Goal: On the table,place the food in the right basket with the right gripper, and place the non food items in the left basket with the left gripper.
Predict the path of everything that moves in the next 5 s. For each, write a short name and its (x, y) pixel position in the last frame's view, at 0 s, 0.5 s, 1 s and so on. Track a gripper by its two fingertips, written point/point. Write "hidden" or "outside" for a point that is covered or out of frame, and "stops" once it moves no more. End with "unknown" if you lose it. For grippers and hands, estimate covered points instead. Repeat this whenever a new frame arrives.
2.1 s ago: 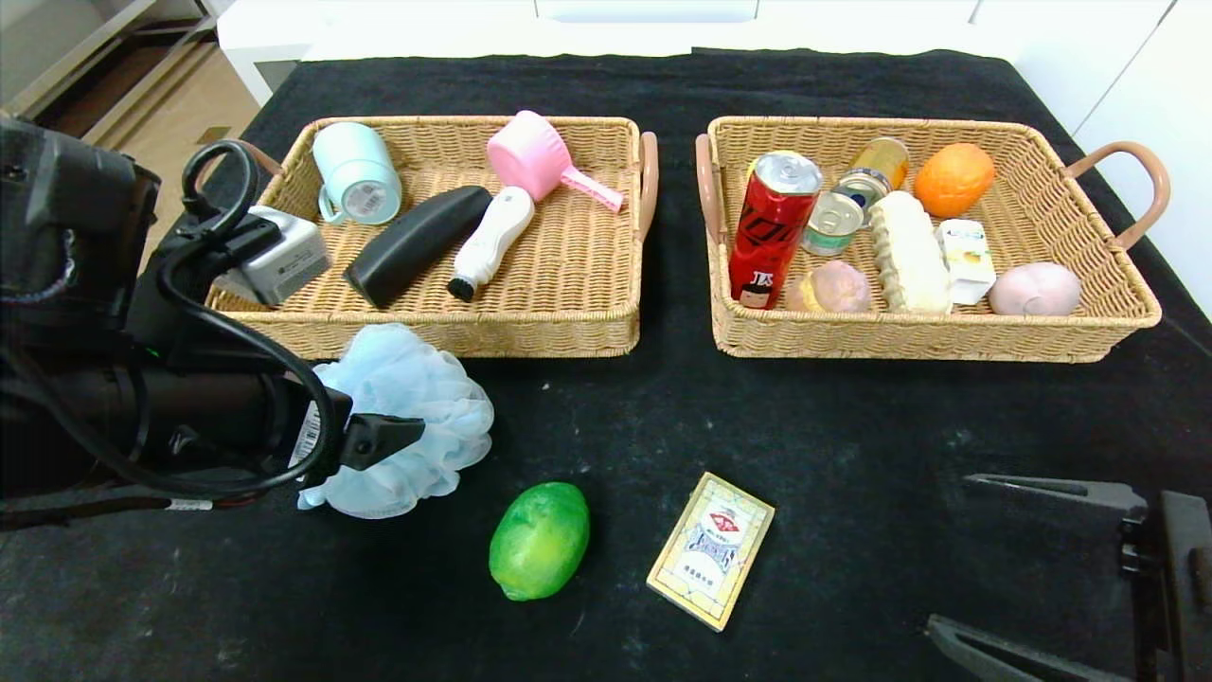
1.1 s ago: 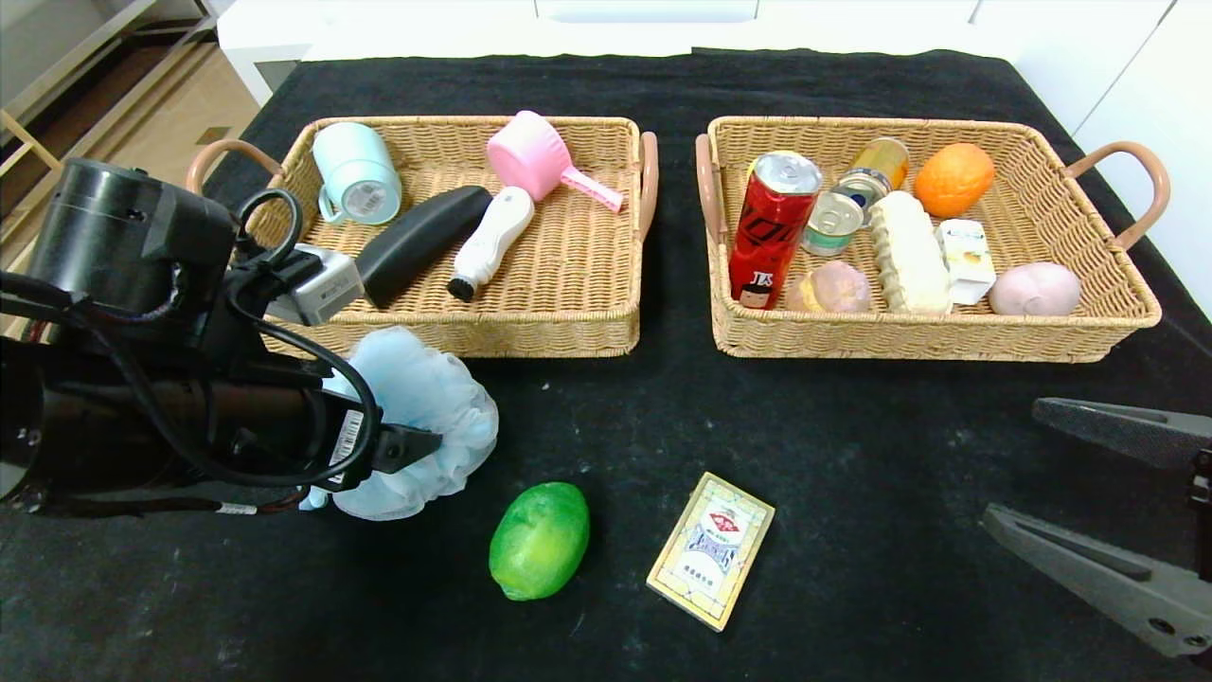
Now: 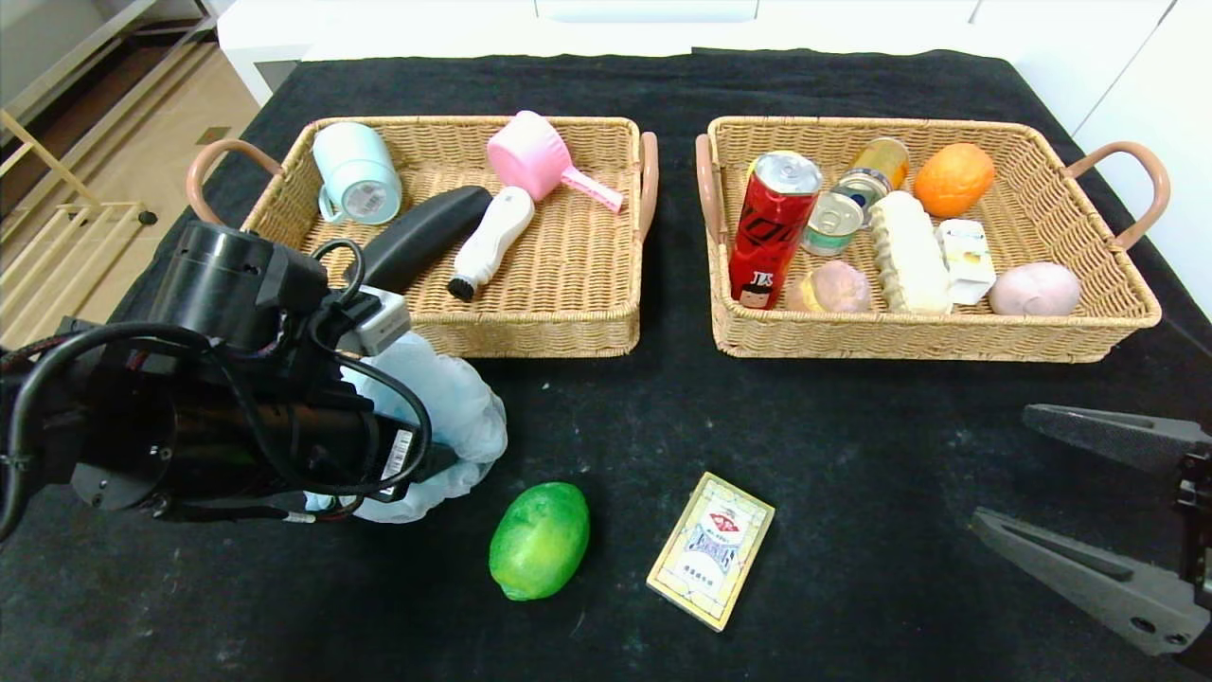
light blue bath sponge: (413, 428) (411, 428) (409, 428) (397, 412) (377, 354) (366, 264) (356, 174) (416, 174) (450, 198) (461, 213) (465, 218)
left gripper: (460, 457)/(417, 409) (443, 441)/(428, 423) (441, 439)/(430, 424) (425, 432)/(413, 417) (402, 388)/(391, 375) (400, 303)/(390, 295) (398, 218)/(388, 214) (454, 204)/(443, 197) (483, 224)/(469, 212) (497, 228)/(467, 210) (501, 225)/(466, 210)
right gripper: (970, 515)/(1023, 413) (964, 518)/(1017, 416) (958, 515)/(1011, 415) (975, 496)/(1023, 400) (987, 491)/(1034, 392) (988, 488)/(1034, 393) (989, 485)/(1034, 394) (981, 488)/(1029, 399) (974, 491)/(1022, 404) (971, 494)/(1018, 406) (968, 499)/(1016, 410)

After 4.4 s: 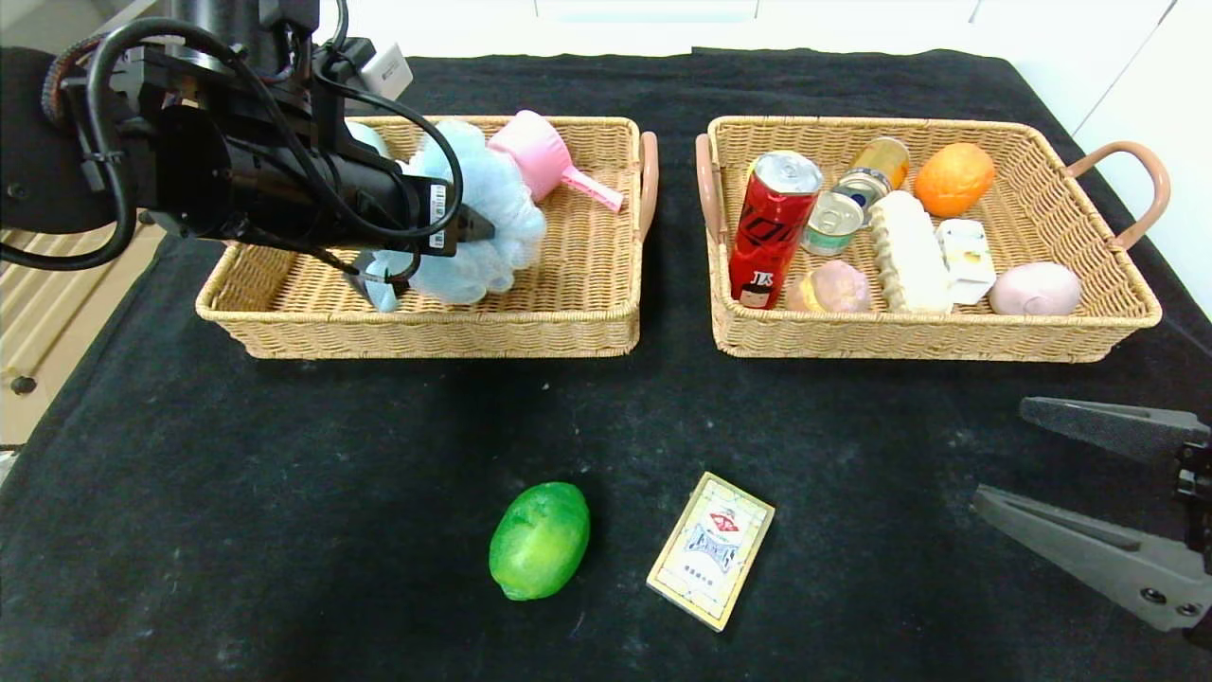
light blue bath sponge: (460, 212) (464, 217) (464, 225) (527, 241) (553, 227) stops
left gripper: (496, 229)/(468, 210) (500, 225)/(466, 210) (489, 222)/(458, 210) (449, 223)/(428, 222) (492, 300)/(448, 287) (629, 372)/(555, 335) (723, 489)/(622, 422) (763, 575)/(644, 493) (775, 600)/(650, 516) (776, 600)/(651, 522) (770, 590)/(657, 530)
right gripper: (972, 493)/(1019, 405) (969, 498)/(1016, 409) (968, 502)/(1015, 411) (968, 498)/(1017, 409) (973, 492)/(1023, 405) (996, 447)/(1055, 377) (1016, 421)/(1081, 357) (1042, 410)/(1105, 347) (1054, 409)/(1115, 345) stops

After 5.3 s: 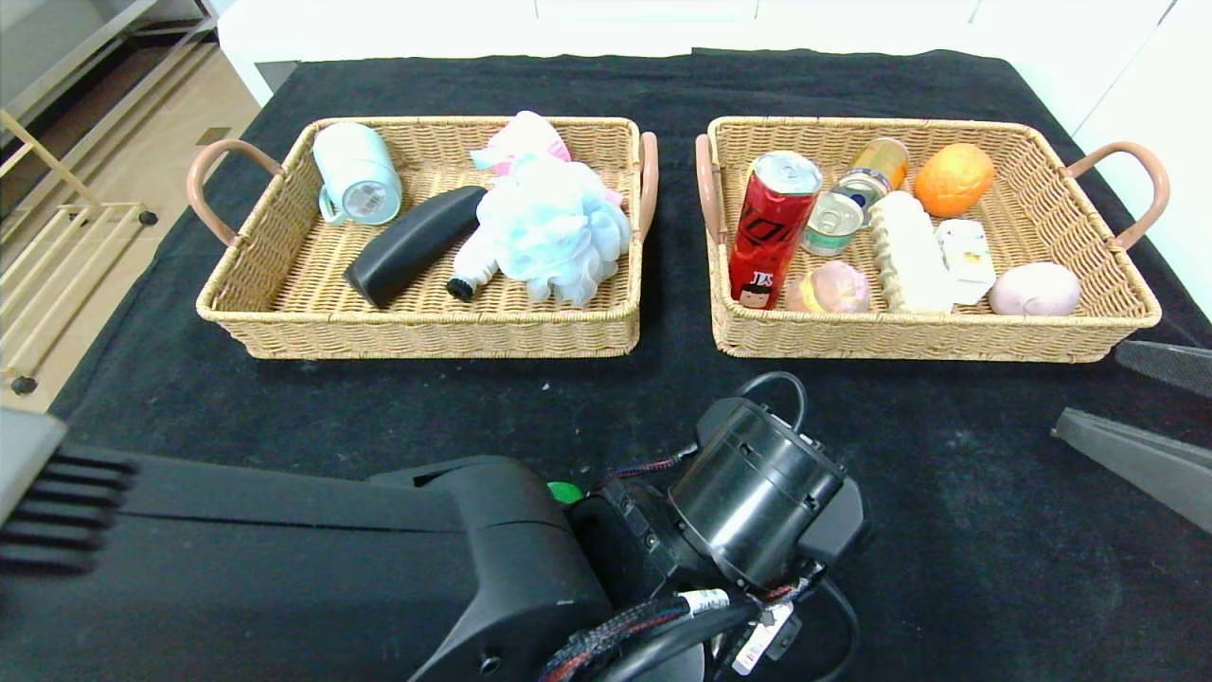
playing card box: hidden hidden hidden hidden hidden (665, 448) (570, 372) (489, 311) (466, 277) (444, 243) (440, 228)
left gripper: (761, 582)/(665, 536) (752, 576)/(672, 540) (752, 576)/(672, 540) (749, 561)/(670, 525) (741, 531)/(662, 493) (701, 467)/(632, 431) (614, 389)/(560, 357) (541, 324)/(492, 299) (515, 286)/(475, 265) (489, 247)/(457, 230) (486, 230)/(454, 215)
right gripper: (1053, 419)/(1113, 350) (1049, 422)/(1112, 352) (1046, 424)/(1107, 356) (1048, 423)/(1109, 353) (1039, 431)/(1100, 361) (1025, 440)/(1086, 370) stops

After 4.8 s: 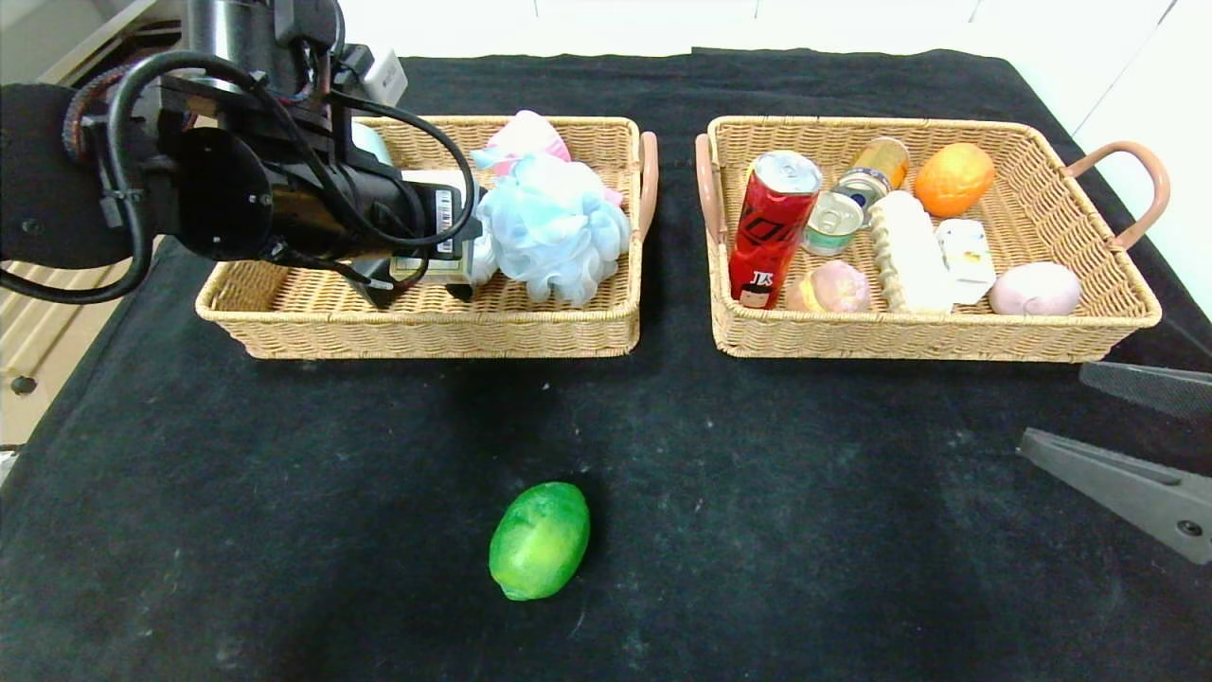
playing card box: (437, 227) (442, 237) (437, 275) (434, 277) (434, 277) hidden hidden hidden (434, 277) stops
left gripper: (483, 229)/(453, 214) (491, 232)/(455, 214) (502, 237)/(451, 203) (500, 231)/(451, 201) (502, 261)/(453, 227) (534, 353)/(469, 308) (566, 445)/(485, 389) (596, 533)/(499, 467) (591, 571)/(490, 511) (581, 566)/(498, 523) (581, 566)/(498, 523)

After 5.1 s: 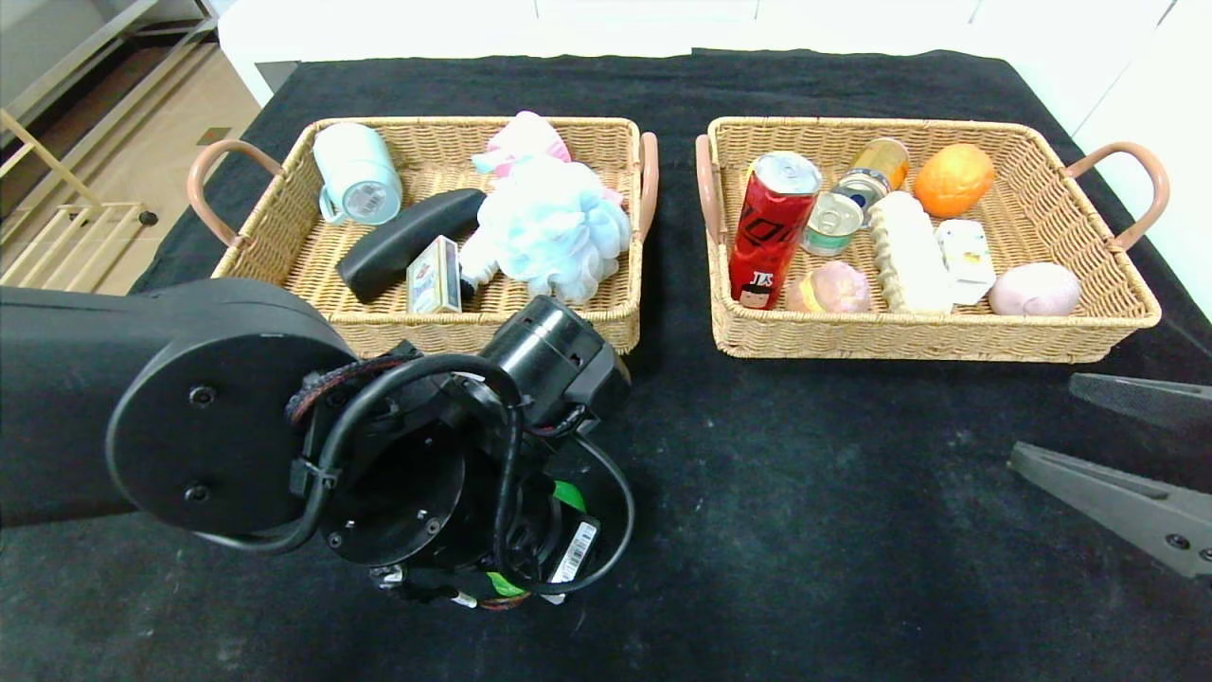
green lime: (538, 538) (567, 512) (686, 460) (769, 455) (799, 467) stops
left gripper: (581, 566)/(498, 523) (610, 540)/(527, 497) (731, 489)/(648, 445) (813, 478)/(733, 438) (842, 488)/(763, 450) (846, 491)/(762, 448) (846, 498)/(749, 440) (846, 505)/(735, 432) (788, 539)/(664, 442) (676, 549)/(557, 442) (596, 521)/(489, 424)
right gripper: (1008, 453)/(1068, 383) (1009, 456)/(1068, 384) (1034, 445)/(1091, 371) (1113, 489)/(1163, 390) (1131, 489)/(1179, 386) (1117, 491)/(1168, 390) (1127, 491)/(1176, 388) (1137, 491)/(1185, 387) (1113, 496)/(1163, 396) (1062, 505)/(1115, 414) (1023, 507)/(1077, 424)

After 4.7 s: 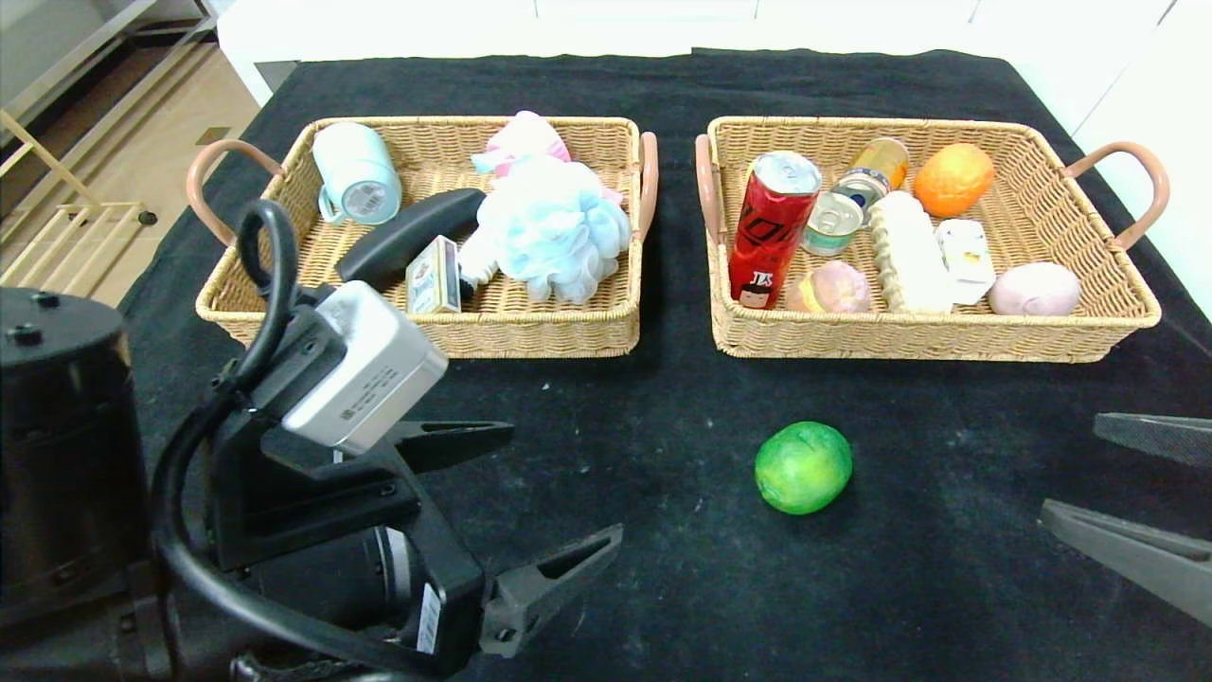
green lime: (803, 468) (803, 468) (803, 468) (803, 468) (803, 468) (803, 468) hidden hidden hidden hidden (848, 417)
left gripper: (623, 529)/(515, 428) (573, 514)/(467, 421) (567, 515)/(461, 420) (560, 509)/(454, 415) (557, 507)/(451, 412) (559, 512)/(453, 415) (560, 515)/(455, 418) stops
right gripper: (1040, 508)/(1095, 422) (1008, 506)/(1063, 426) (925, 487)/(1016, 426) (791, 462)/(885, 439) (736, 454)/(815, 426) (735, 453)/(821, 429) (743, 461)/(828, 437) (752, 468)/(835, 445) (760, 468)/(843, 446) (767, 448)/(853, 427) (775, 427)/(862, 408)

